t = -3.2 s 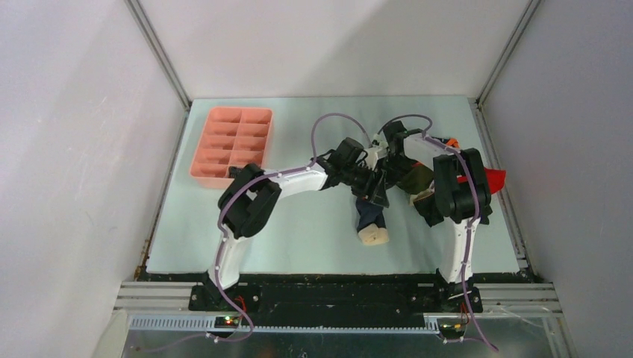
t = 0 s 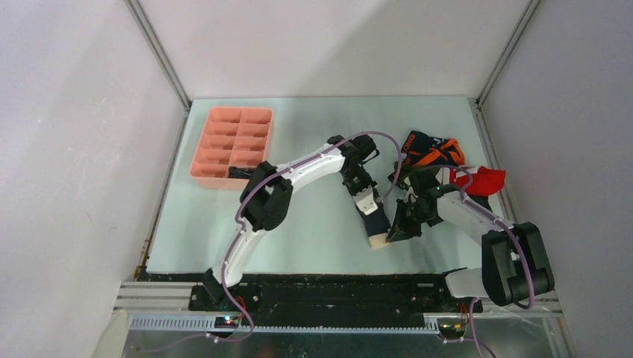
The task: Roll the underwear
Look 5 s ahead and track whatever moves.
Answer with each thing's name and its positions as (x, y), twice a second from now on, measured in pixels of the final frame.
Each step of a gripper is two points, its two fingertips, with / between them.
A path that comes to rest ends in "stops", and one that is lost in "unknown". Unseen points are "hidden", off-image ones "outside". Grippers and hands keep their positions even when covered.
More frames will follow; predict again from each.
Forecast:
navy underwear with beige waistband: (373, 216) (371, 217) (369, 218) (368, 219) (366, 220) (364, 221) (363, 222) stops
robot's left gripper: (366, 195)/(366, 195) (368, 185)/(364, 188) (370, 150)/(364, 173) (341, 183)/(357, 201) (342, 217)/(353, 225) (334, 230)/(333, 249) (362, 241)/(358, 254) (366, 247)/(360, 257) (364, 253)/(364, 253) stops
robot's right gripper: (388, 240)/(388, 240) (391, 236)/(391, 236) (392, 213)/(403, 217) (380, 206)/(394, 209) (382, 219)/(384, 219) (371, 234)/(372, 234) (372, 238)/(373, 239) (372, 238)/(373, 239) (370, 230)/(381, 236) (375, 237)/(382, 210) (369, 259)/(365, 232)

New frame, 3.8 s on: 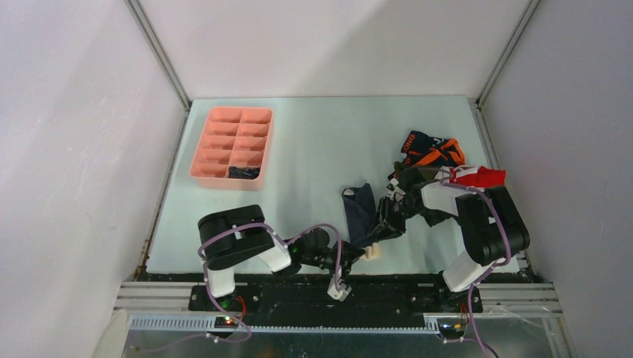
robot's left gripper: (364, 254)/(364, 254) (365, 248)/(365, 248) (364, 250)/(364, 250) (364, 251)/(364, 251) (361, 250)/(361, 250) (360, 248)/(360, 248) (343, 217)/(346, 238) (312, 196)/(321, 217) (336, 231)/(332, 250) (351, 250)/(344, 262) (354, 246)/(352, 250)
robot's right gripper: (368, 234)/(375, 239) (376, 218)/(388, 194) (370, 255)/(367, 228) (367, 269)/(360, 246) (365, 256)/(363, 243) (362, 251)/(361, 247) (363, 252)/(363, 252) (355, 247)/(355, 247) stops

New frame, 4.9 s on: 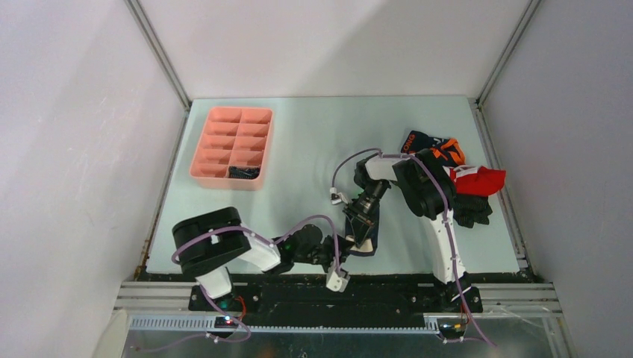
navy underwear with beige waistband: (362, 227) (367, 225) (369, 223) (368, 222) (368, 220) (366, 217) (366, 216) (368, 216) (371, 217) (379, 216) (374, 228)
robot's left gripper: (354, 244)/(351, 251) (359, 247)/(359, 247) (364, 244)/(364, 244) (361, 245)/(361, 245) (360, 240)/(360, 240) (359, 225)/(359, 225) (341, 198)/(345, 204) (356, 233)/(352, 247) (363, 220)/(359, 229) (365, 221)/(365, 221) (360, 236)/(360, 236)
robot's right gripper: (358, 247)/(358, 247) (357, 239)/(366, 238) (387, 231)/(396, 206) (376, 256)/(375, 232) (371, 245)/(371, 244) (372, 231)/(372, 231) (369, 227)/(369, 227) (370, 228)/(370, 228) (370, 228)/(370, 228) (367, 219)/(376, 224) (411, 196)/(432, 176)

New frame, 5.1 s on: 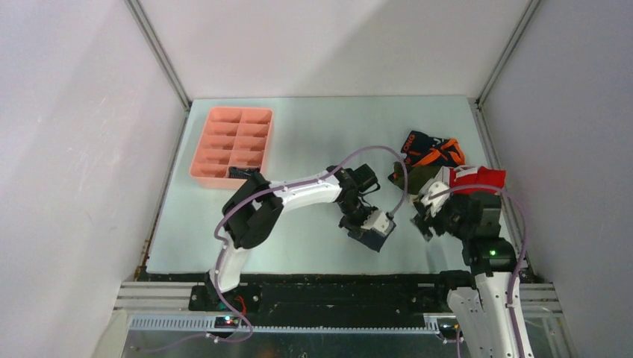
navy underwear with beige waistband: (372, 231) (372, 226) (371, 226) (372, 225) (373, 225) (373, 225) (374, 223) (376, 218) (370, 221) stops
robot's left gripper: (360, 237)/(360, 237) (366, 236)/(366, 236) (370, 236)/(370, 236) (362, 224)/(365, 227) (342, 177)/(347, 192) (361, 223)/(354, 241) (366, 220)/(363, 225) (366, 218)/(366, 218) (358, 226)/(358, 226) (362, 228)/(362, 228) (363, 229)/(363, 229)
robot's right gripper: (410, 218)/(426, 199) (390, 265)/(388, 243) (374, 248)/(374, 229) (372, 229)/(372, 229) (372, 224)/(372, 223) (371, 224)/(372, 224) (371, 224)/(371, 223) (374, 216)/(379, 211) (415, 214)/(431, 194) (392, 261)/(392, 239) (377, 242)/(376, 223)

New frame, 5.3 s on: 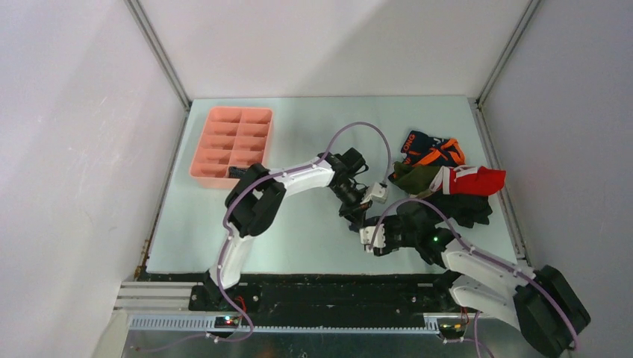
navy underwear with beige waistband: (368, 223) (365, 216) (364, 216) (365, 216) (367, 215) (367, 211) (362, 208) (311, 184) (261, 160) (240, 157) (243, 157)
robot's left gripper: (362, 229)/(362, 229) (330, 201)/(334, 210) (350, 212)/(349, 229) (362, 214)/(356, 228) (366, 209)/(361, 218) (365, 211)/(365, 211) (358, 208)/(358, 208) (344, 198)/(344, 198) (263, 150)/(263, 150) (236, 157)/(236, 157) (242, 159)/(242, 159)
robot's right gripper: (375, 240)/(374, 224) (371, 215)/(371, 214) (370, 215)/(370, 214) (369, 217)/(369, 217) (371, 218)/(371, 218) (372, 215)/(373, 216) (368, 198)/(371, 212) (381, 172)/(388, 173) (390, 173)/(401, 167) (395, 181)/(410, 171) (399, 183)/(415, 173)

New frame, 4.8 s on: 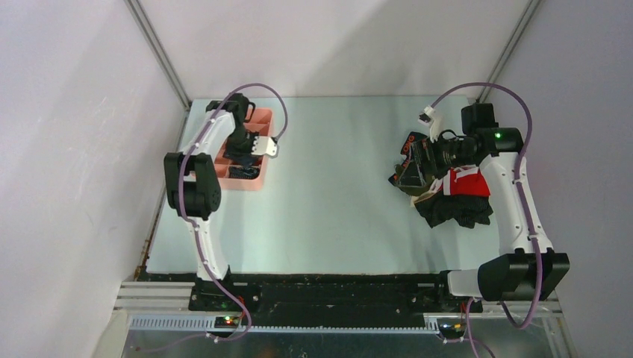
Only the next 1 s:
robot's left gripper: (239, 157)/(239, 157) (249, 167)/(249, 167) (247, 160)/(246, 168)

